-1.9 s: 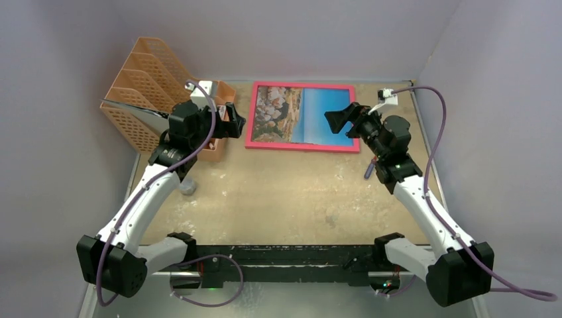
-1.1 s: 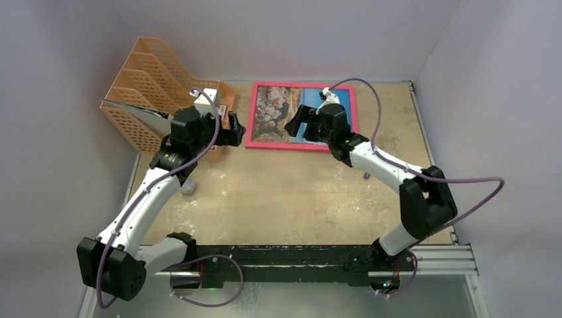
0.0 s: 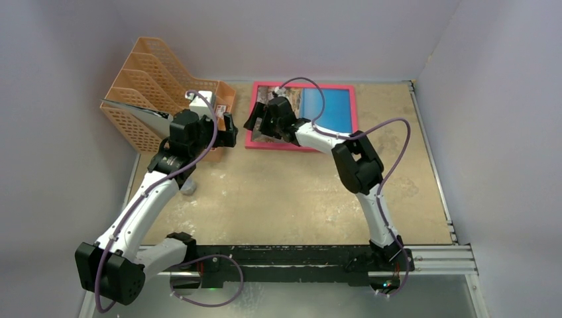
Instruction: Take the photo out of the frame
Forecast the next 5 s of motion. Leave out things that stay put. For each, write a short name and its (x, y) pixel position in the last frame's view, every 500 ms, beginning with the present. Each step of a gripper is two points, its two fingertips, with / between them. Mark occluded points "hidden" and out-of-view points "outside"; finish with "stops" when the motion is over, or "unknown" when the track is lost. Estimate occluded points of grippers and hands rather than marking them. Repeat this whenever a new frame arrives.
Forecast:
pink picture frame with beach photo: (303, 116) (303, 116) (302, 118) (303, 131) (311, 145) (312, 146) (312, 146) (312, 146) (311, 146) (310, 147) (311, 155)
robot's left gripper: (209, 126)/(237, 129) (209, 126)/(236, 129) (209, 126)/(236, 129) (208, 126)/(236, 129) (220, 132)/(246, 137) (255, 134)/(277, 142) (264, 108)/(285, 117) (257, 117)/(277, 123) (257, 125)/(276, 132) (255, 135)/(273, 141) (254, 159)/(273, 164)
robot's right gripper: (246, 126)/(265, 131) (242, 131)/(261, 136) (245, 142)/(263, 144) (264, 165)/(283, 164) (299, 173)/(319, 178) (336, 147)/(356, 160) (343, 157)/(361, 171) (338, 162)/(356, 176) (336, 157)/(353, 170) (336, 153)/(354, 166) (339, 149)/(358, 160)

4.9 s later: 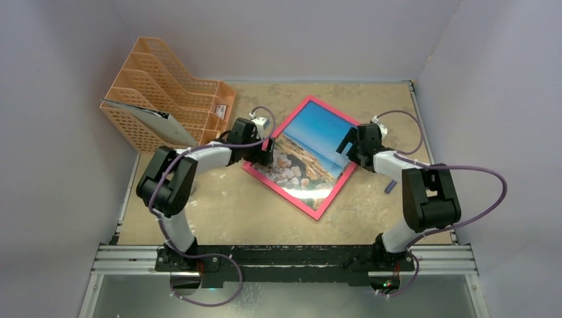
pink picture frame with beach photo: (311, 154) (315, 161) (315, 163) stops
robot's left gripper: (254, 156)/(273, 161) (263, 187)/(283, 194) (262, 196)/(283, 204) (267, 193)/(287, 200) (269, 201)/(288, 208) (251, 187)/(275, 195) (235, 175)/(260, 177) (233, 176)/(258, 176) (227, 175)/(253, 175) (222, 176)/(249, 175) (221, 176)/(247, 175)
robot's right gripper: (339, 150)/(358, 161) (338, 143)/(358, 151) (337, 137)/(359, 144) (335, 141)/(357, 146) (333, 139)/(355, 143) (341, 123)/(364, 130) (306, 151)/(325, 154) (295, 158)/(316, 165) (267, 179)/(286, 179) (252, 201)/(271, 200) (259, 202)/(276, 202)

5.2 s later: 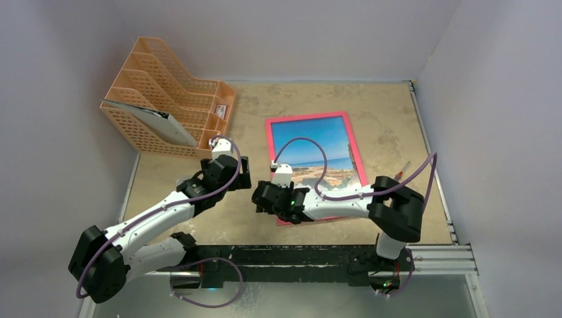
pink picture frame with beach photo: (316, 165) (316, 165) (316, 165) (316, 165) (316, 166) (315, 167) (314, 168) (312, 169) (309, 170) stops
robot's left gripper: (220, 176)/(247, 174) (220, 177)/(247, 175) (220, 177)/(247, 176) (220, 177)/(246, 175) (220, 177)/(246, 175) (221, 177)/(248, 175) (241, 173)/(265, 170) (256, 164)/(274, 161) (265, 164)/(277, 161) (266, 160)/(274, 158) (267, 160)/(272, 158)
robot's right gripper: (261, 201)/(278, 201) (268, 198)/(281, 198) (273, 196)/(283, 196) (273, 197)/(281, 196) (274, 196)/(280, 196) (275, 198)/(280, 198) (275, 199)/(279, 199) (275, 200)/(278, 200) (271, 200)/(275, 200) stops

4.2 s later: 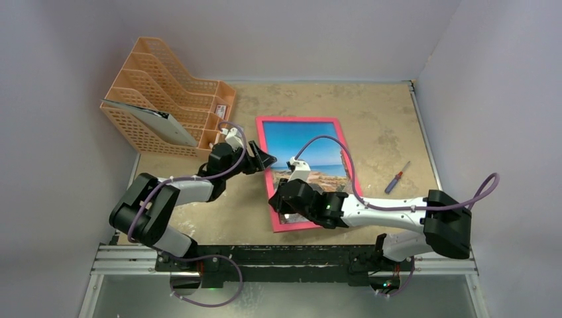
robot's left gripper: (264, 161)/(275, 158) (266, 160)/(272, 158) (265, 161)/(270, 159) (261, 162)/(267, 160) (259, 151)/(265, 149) (258, 150)/(265, 149) (258, 149)/(265, 148) (258, 150)/(265, 148) (259, 148)/(266, 146) (261, 145)/(271, 142) (269, 145)/(275, 142)
robot's right gripper: (270, 201)/(274, 201) (269, 201)/(272, 201) (261, 198)/(271, 197) (262, 187)/(282, 183) (275, 204)/(291, 190) (269, 232)/(283, 213) (269, 229)/(282, 210) (274, 222)/(285, 207) (275, 214)/(280, 208) stops

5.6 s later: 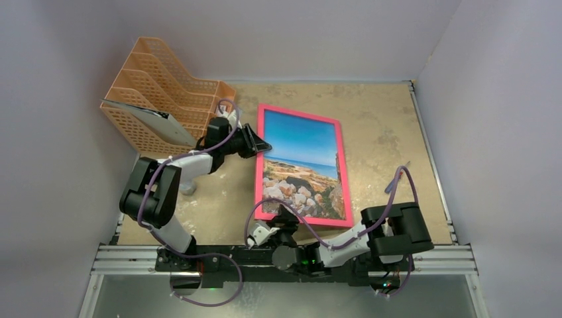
robot's left gripper: (267, 149)/(271, 147) (266, 147)/(270, 144) (261, 146)/(269, 142) (255, 144)/(270, 140) (257, 143)/(270, 139) (263, 147)/(268, 144) (263, 145)/(268, 142) (262, 145)/(267, 143) (259, 148)/(265, 146) stops
robot's right gripper: (268, 215)/(279, 204) (269, 209)/(274, 202) (278, 202)/(279, 200) (280, 199)/(281, 197) (281, 198)/(283, 196) (281, 199)/(283, 196) (273, 212)/(281, 200) (262, 212)/(275, 198) (322, 128)/(343, 120) (310, 117)/(337, 114) (268, 131)/(298, 127)

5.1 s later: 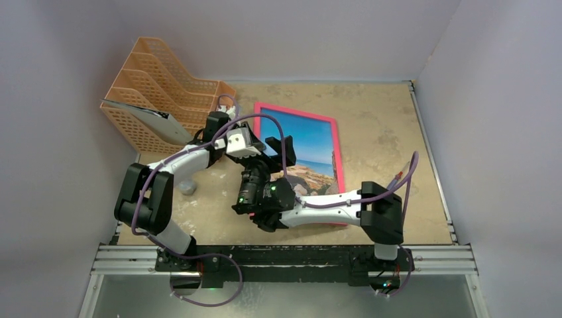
robot's right gripper: (262, 139)/(289, 132) (309, 107)/(330, 100) (295, 116)/(321, 112) (294, 144)/(327, 148) (287, 160)/(320, 157) (284, 192)/(312, 181) (281, 170)/(298, 159) (320, 115)/(336, 105) (331, 94)/(360, 104) (297, 83)/(326, 90) (275, 143)/(297, 132)

